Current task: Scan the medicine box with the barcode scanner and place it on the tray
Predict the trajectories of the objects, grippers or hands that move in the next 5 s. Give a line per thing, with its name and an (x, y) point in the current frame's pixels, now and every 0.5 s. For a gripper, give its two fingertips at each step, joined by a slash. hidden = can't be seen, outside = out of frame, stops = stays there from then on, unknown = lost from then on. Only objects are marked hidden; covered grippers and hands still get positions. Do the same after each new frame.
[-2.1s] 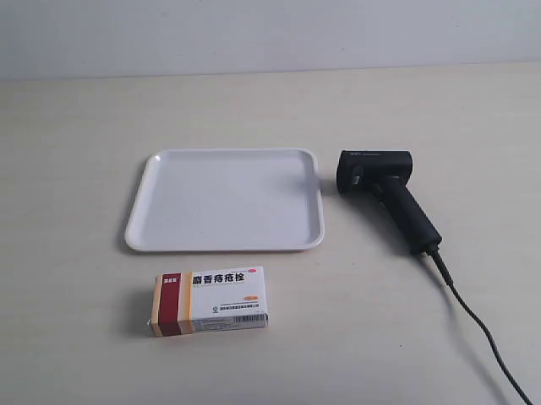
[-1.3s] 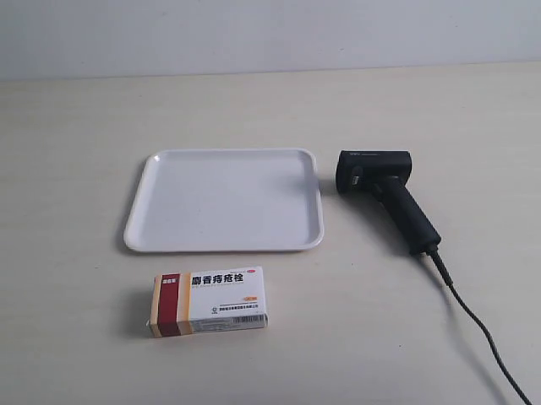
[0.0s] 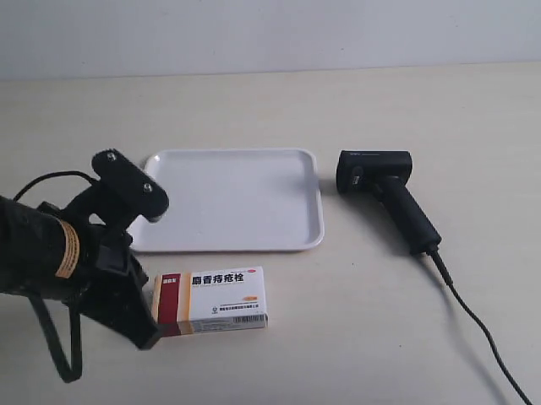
white and red medicine box: (209, 301) (209, 301) (210, 293) (200, 253) (191, 212) (192, 193) (190, 192) (186, 191) (183, 194) (206, 175) (220, 182)
black barcode scanner: (390, 197) (390, 197) (390, 197) (390, 197) (390, 197) (390, 197) (390, 197) (393, 191) (401, 178) (393, 171) (384, 183)
robot's left gripper: (143, 282)/(144, 282) (203, 265)/(225, 304) (199, 279)/(215, 333) (168, 185)/(178, 232) (179, 178)/(185, 220) (194, 183)/(196, 223) (186, 174)/(190, 213) (183, 185)/(183, 225) (179, 186)/(182, 223) (199, 161)/(214, 189) (212, 175)/(230, 202)
robot's right gripper: outside outside outside outside outside (385, 182)/(443, 176) (361, 197)/(415, 179) (378, 172)/(414, 145) (380, 178)/(415, 150) (371, 176)/(410, 160) (365, 183)/(404, 168)

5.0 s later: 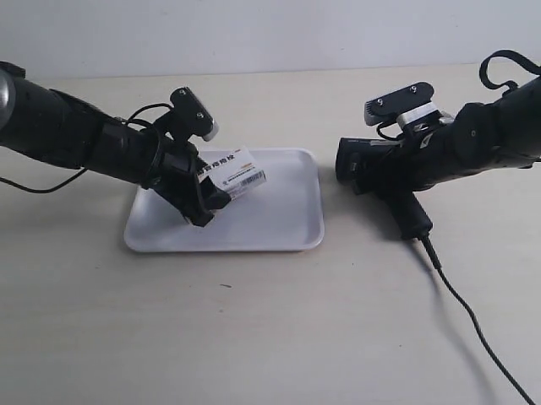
robot's left gripper: (211, 174)/(230, 203) (200, 142)/(238, 189) (166, 112)/(172, 118) (39, 178)/(40, 179) outside outside outside stops
robot's right gripper: (365, 183)/(404, 169) (358, 162)/(415, 142) (467, 24)/(491, 18) outside outside outside outside outside outside (538, 131)/(538, 131) outside

